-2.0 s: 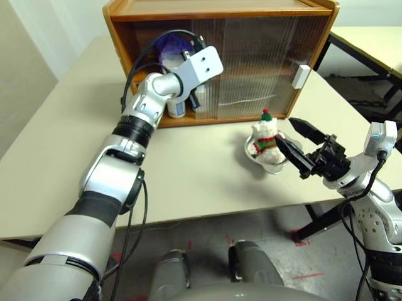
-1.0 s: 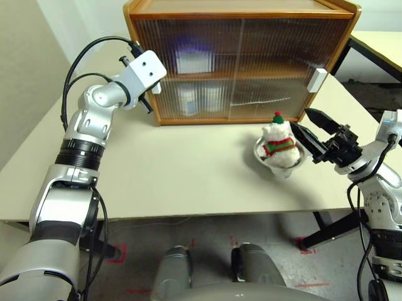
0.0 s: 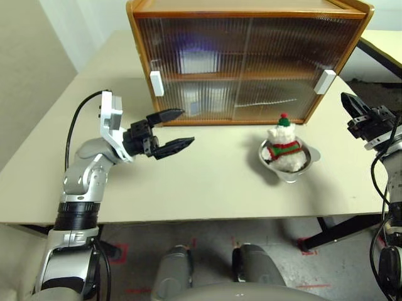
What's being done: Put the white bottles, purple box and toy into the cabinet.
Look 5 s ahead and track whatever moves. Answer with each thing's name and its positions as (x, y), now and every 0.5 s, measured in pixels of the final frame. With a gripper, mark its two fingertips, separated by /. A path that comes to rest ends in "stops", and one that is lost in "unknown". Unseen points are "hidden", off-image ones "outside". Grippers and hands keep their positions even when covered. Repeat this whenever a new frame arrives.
ribbed glass sliding door: (196, 70) (191, 70) (191, 70) (192, 70) (192, 70) (190, 70) (187, 70) (186, 69) (195, 67) (203, 65) (213, 64)
scratched ribbed glass sliding door: (288, 70) (283, 70) (283, 70) (286, 70) (285, 70) (268, 69) (244, 69) (215, 68) (215, 67) (225, 65) (234, 65)
white plush toy with scarf: (285, 147) (281, 146) (282, 145) (283, 146) (283, 145) (282, 146) (280, 145) (281, 146) (290, 148) (298, 150) (303, 155)
steel bowl: (286, 157) (283, 156) (284, 156) (285, 157) (285, 156) (284, 156) (282, 156) (282, 156) (291, 159) (298, 162) (304, 165)
left gripper: (185, 111)/(195, 138) (188, 110)/(199, 137) (187, 115)/(198, 142) (183, 116)/(195, 141) (182, 119)/(194, 144) (178, 117)/(192, 142) (173, 116)/(188, 139) (172, 117)/(187, 140) (172, 118)/(186, 140) (170, 118)/(184, 141) (172, 120)/(185, 145)
right gripper: (344, 93)/(341, 95) (357, 91)/(354, 95) (350, 81)/(344, 83) (339, 78)/(335, 80) (332, 77)/(329, 80) (314, 78)/(310, 81) (289, 75)/(285, 77) (260, 76)/(255, 77) (269, 79)/(262, 83) (301, 85)/(284, 95) (304, 137)/(288, 145)

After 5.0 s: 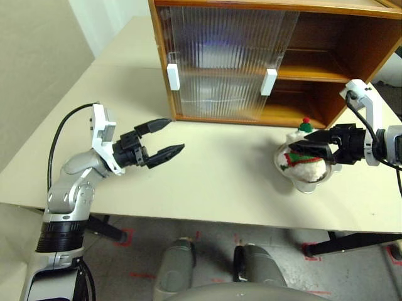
white plush toy with scarf: (303, 155) (303, 155) (303, 155) (302, 140) (303, 102) (312, 59) (319, 43) (312, 44) (312, 46) (312, 48) (308, 48)
right gripper: (304, 137)/(288, 145) (319, 134)/(300, 144) (315, 141)/(301, 148) (317, 125)/(309, 128) (322, 87)/(316, 89) (331, 44)/(325, 46) (338, 28)/(333, 30) (339, 29)/(330, 34) (362, 59)/(355, 63) (361, 111)/(361, 117) (340, 147)/(349, 159)

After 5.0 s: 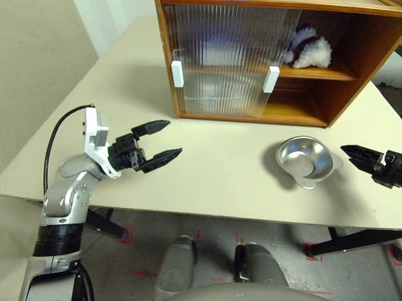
white plush toy with scarf: (308, 48) (309, 48) (316, 51) (315, 50) (310, 48) (307, 46) stops
steel bowl: (306, 160) (306, 160) (304, 157) (309, 138) (313, 115) (311, 99) (300, 96) (291, 93) stops
right gripper: (340, 147)/(349, 159) (329, 154)/(340, 167) (331, 145)/(334, 151) (335, 130)/(337, 136) (340, 111)/(339, 119) (337, 100)/(335, 108) (322, 97)/(320, 105) (310, 95)/(308, 103) (310, 93)/(305, 105) (317, 99)/(312, 116) (310, 108)/(309, 123)

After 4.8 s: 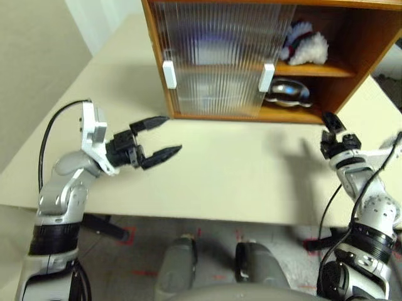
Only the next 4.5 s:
ribbed glass sliding door: (209, 60) (213, 60) (218, 60) (219, 60) (220, 60) (220, 60) (218, 60) (214, 61) stops
scratched ribbed glass sliding door: (232, 61) (237, 61) (242, 61) (242, 61) (252, 62) (268, 63) (286, 64) (302, 64) (311, 64) (312, 63)
white plush toy with scarf: (304, 45) (310, 46) (316, 47) (317, 48) (317, 48) (316, 48) (314, 47) (309, 46) stops
steel bowl: (286, 93) (292, 94) (297, 95) (297, 95) (297, 95) (296, 95) (293, 95) (288, 93) stops
right gripper: (324, 112)/(323, 130) (289, 101)/(287, 112) (254, 91)/(251, 93) (258, 80)/(254, 80) (274, 76)/(270, 77) (292, 76)/(288, 78) (313, 77)/(308, 78) (338, 76)/(333, 77) (353, 76)/(348, 77) (345, 82)/(340, 82)

